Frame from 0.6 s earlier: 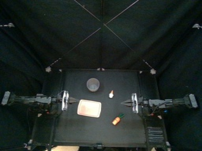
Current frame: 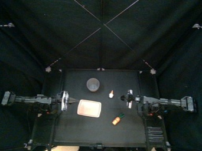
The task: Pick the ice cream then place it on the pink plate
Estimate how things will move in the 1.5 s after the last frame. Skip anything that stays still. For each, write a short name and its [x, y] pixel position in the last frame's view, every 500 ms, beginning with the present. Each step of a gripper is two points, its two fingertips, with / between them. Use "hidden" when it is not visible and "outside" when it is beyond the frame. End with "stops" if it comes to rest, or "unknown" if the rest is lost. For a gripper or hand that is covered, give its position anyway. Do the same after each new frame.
right gripper: [118, 97]/[118, 99] [115, 92]/[114, 102] [110, 90]/[110, 99] [108, 89]/[108, 98]

